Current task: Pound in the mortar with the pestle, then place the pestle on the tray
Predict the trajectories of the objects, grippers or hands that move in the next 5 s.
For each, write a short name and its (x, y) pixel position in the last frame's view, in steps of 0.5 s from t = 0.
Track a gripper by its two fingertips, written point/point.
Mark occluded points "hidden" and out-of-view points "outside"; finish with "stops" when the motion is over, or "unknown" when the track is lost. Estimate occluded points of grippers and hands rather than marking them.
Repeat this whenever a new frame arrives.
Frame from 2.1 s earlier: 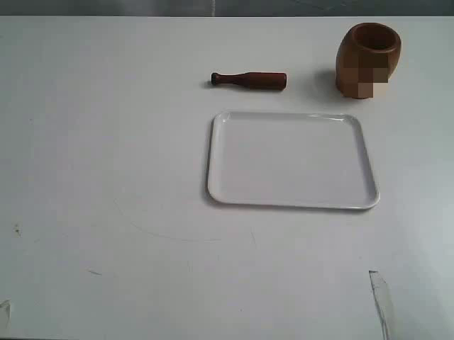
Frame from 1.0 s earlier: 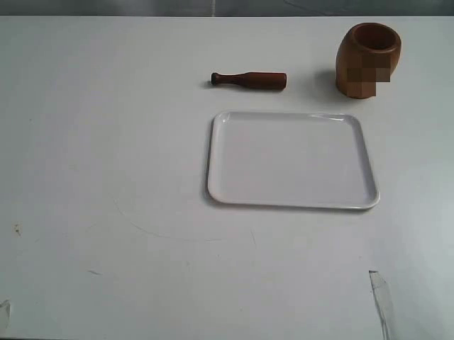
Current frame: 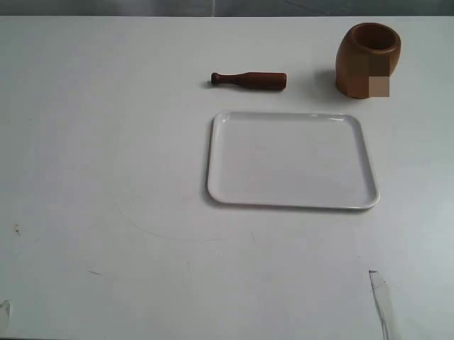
dark wooden pestle: (249, 81) (249, 81) (249, 81) (249, 81) (249, 81) (249, 81) (249, 81) (249, 81) (246, 72) (244, 60) (245, 33)
robot's right gripper: outside outside outside outside (387, 5)/(387, 5) outside (246, 65)/(247, 65) (222, 81)/(230, 59) (227, 89)/(230, 80) (214, 34)/(219, 24) (219, 30)/(224, 21)

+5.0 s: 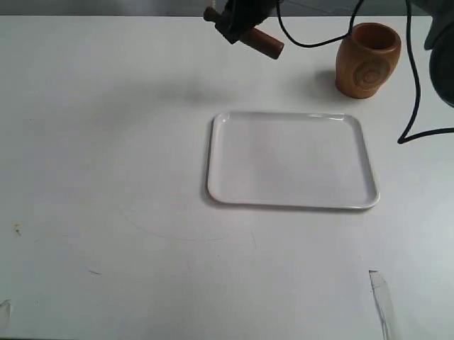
dark wooden pestle: (245, 33) (292, 25) (354, 8) hidden hidden hidden hidden hidden hidden hidden hidden
robot's right gripper: (219, 30)/(224, 21) (262, 17)/(268, 9) outside outside outside outside outside outside outside outside outside

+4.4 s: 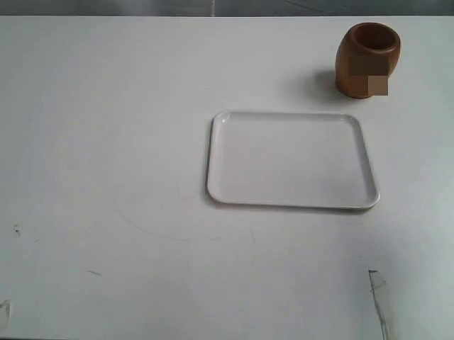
dark wooden pestle: hidden hidden hidden hidden (384, 20) (353, 26) (386, 26) (379, 19) (373, 13) (374, 24) (375, 26)

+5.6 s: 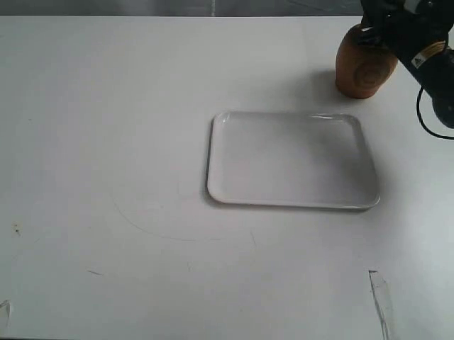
dark wooden pestle: (372, 39) (371, 36) (370, 34) hidden hidden hidden (302, 61) (303, 132) (297, 151) (293, 158) (293, 156)
robot's right gripper: outside outside (361, 1)/outside outside outside outside (270, 70)/(276, 58) (274, 137)/(279, 129) (271, 142)/(285, 125) (287, 48)/(288, 47) outside

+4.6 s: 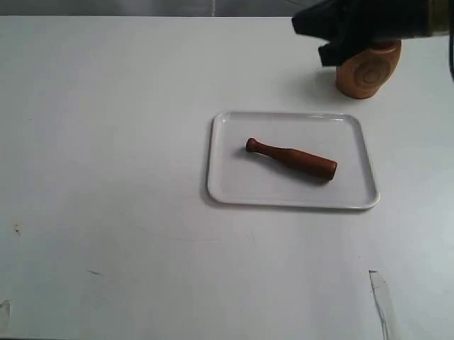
robot's right gripper: (296, 16)/(296, 16) outside outside outside outside outside outside outside outside outside outside

